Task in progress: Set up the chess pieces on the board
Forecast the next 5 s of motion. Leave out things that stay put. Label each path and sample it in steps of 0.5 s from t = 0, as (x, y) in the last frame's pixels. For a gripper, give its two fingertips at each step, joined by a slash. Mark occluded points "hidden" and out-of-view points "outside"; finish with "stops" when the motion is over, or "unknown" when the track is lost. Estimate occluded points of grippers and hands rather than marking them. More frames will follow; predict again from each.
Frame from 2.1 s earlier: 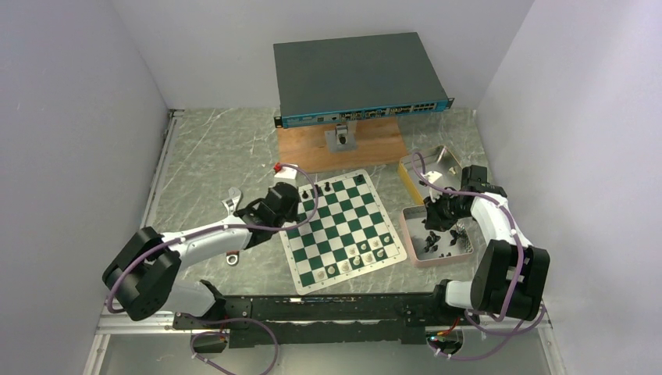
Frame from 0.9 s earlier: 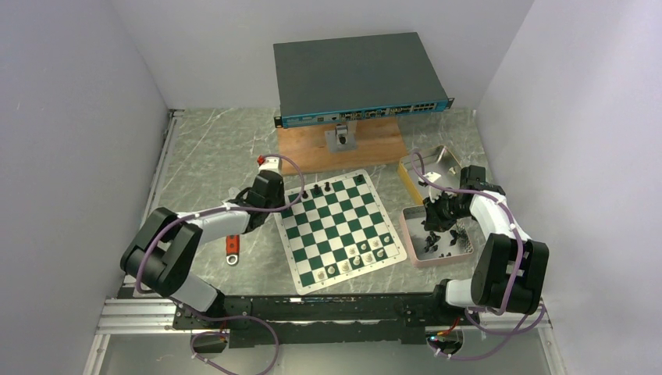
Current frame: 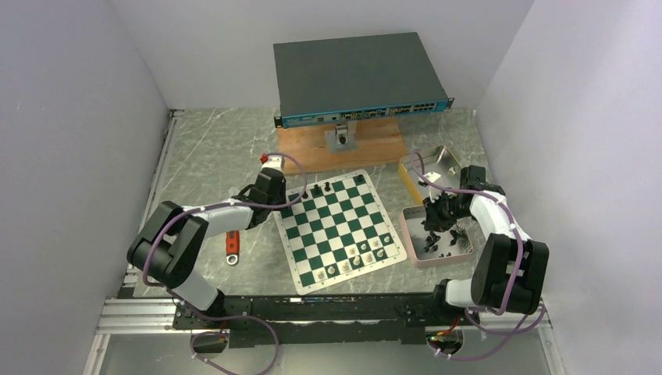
robot's left gripper: (281, 198)/(284, 198) (277, 197)/(287, 197) (271, 192)/(289, 193) (272, 192)/(291, 195) (270, 197)/(289, 201) (269, 196)/(289, 200) (263, 195)/(290, 200) (252, 184)/(279, 192) (253, 189)/(281, 197) (253, 190)/(280, 198) (249, 185)/(277, 196)
robot's right gripper: (426, 228)/(427, 227) (426, 228)/(427, 227) (429, 227)/(430, 226) (434, 230)/(435, 228) (431, 227)/(432, 225) (425, 222)/(429, 215) (425, 222)/(433, 217) (424, 219)/(431, 215) (424, 224)/(428, 222) (426, 224)/(427, 224) (429, 207)/(430, 207)

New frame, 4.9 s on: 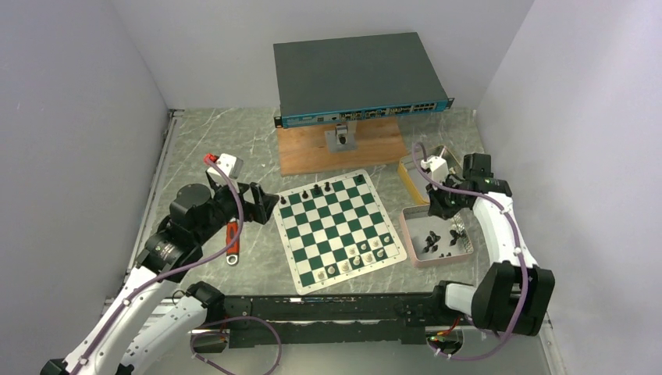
robot's left gripper: (249, 186)/(278, 196) (243, 189)/(272, 202) (237, 191)/(267, 204) (232, 190)/(263, 201) stops
robot's right gripper: (430, 212)/(430, 211) (388, 190)/(388, 190) (348, 194)/(349, 193) (348, 192)/(348, 191) (364, 187)/(364, 186) (363, 187)/(363, 186) (362, 188)/(363, 187) (362, 190)/(363, 187) (362, 189)/(364, 186) stops

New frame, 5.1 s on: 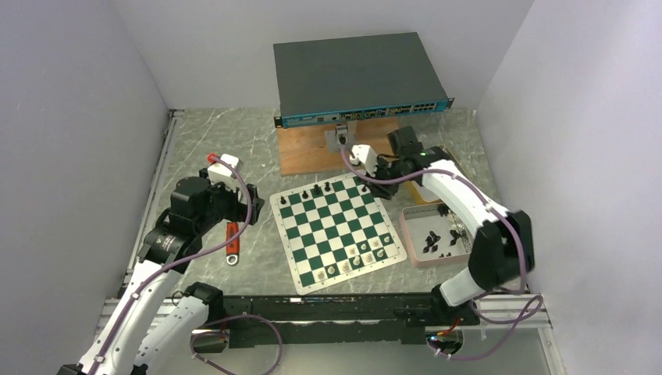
black chess piece: (434, 237) (434, 237) (434, 237) (434, 237) (435, 237) (435, 233) (412, 228) (386, 223) (384, 226) (384, 226) hidden
robot's left gripper: (233, 189)/(263, 200) (239, 191)/(267, 202) (242, 191)/(269, 202) (241, 190)/(269, 202) (241, 190)/(268, 202) (244, 191)/(270, 203) (271, 197)/(289, 205) (329, 215)/(341, 218) (366, 219)/(378, 221) (379, 221)/(388, 224) (382, 224)/(385, 225)
robot's right gripper: (372, 195)/(374, 186) (418, 212)/(424, 204) (428, 233)/(435, 227) (435, 238)/(442, 233) (436, 240)/(440, 237) (437, 233)/(440, 230) (415, 213)/(418, 209) (388, 227)/(388, 222) stops

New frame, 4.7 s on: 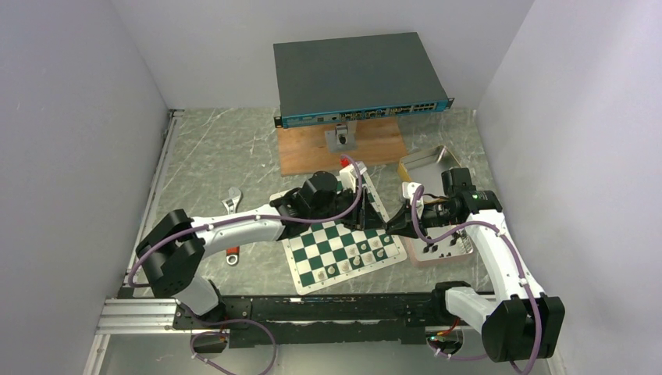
robot's left gripper: (380, 224)/(386, 226) (384, 224)/(384, 224) (370, 220)/(370, 220) (344, 201)/(344, 201) (341, 188)/(341, 188) (343, 181)/(343, 181) (342, 180)/(342, 180) (340, 183)/(340, 183) stops
robot's right gripper: (386, 231)/(386, 225) (386, 231)/(386, 225) (386, 240)/(386, 218) (390, 235)/(393, 214) (393, 231)/(398, 210) stops

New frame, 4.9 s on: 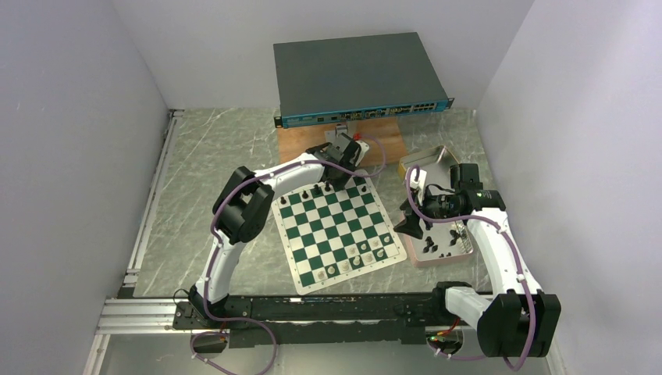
robot's left gripper: (337, 182)/(342, 185) (335, 179)/(344, 186) (334, 176)/(351, 190) (304, 185)/(330, 204) (287, 194)/(312, 211) stops
robot's right gripper: (394, 228)/(400, 208) (394, 228)/(400, 208) (399, 226)/(406, 207) (407, 225)/(417, 206) (422, 223)/(435, 213) (437, 218)/(447, 215) (440, 214)/(445, 212) (442, 213)/(446, 211) (440, 214)/(444, 213) (442, 213)/(443, 213) (438, 219)/(439, 219)

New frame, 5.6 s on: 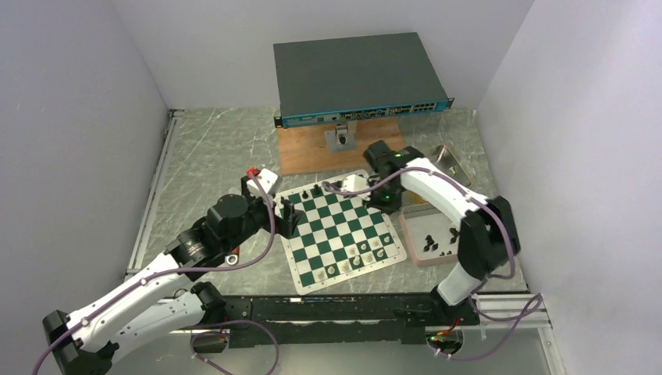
robot's left gripper: (275, 195)/(302, 211) (257, 199)/(287, 213) (254, 200)/(283, 214) (254, 201)/(283, 215) (257, 199)/(286, 214) (271, 199)/(297, 216) (301, 206)/(324, 220) (345, 200)/(360, 207) (351, 204)/(360, 209) (351, 206)/(357, 209) (350, 209)/(355, 212)
robot's right gripper: (388, 213)/(388, 212) (363, 215)/(362, 214) (358, 216)/(357, 214) (356, 217)/(355, 212) (352, 218)/(350, 209) (370, 214)/(370, 204) (399, 218)/(408, 203) (410, 206)/(424, 194) stops

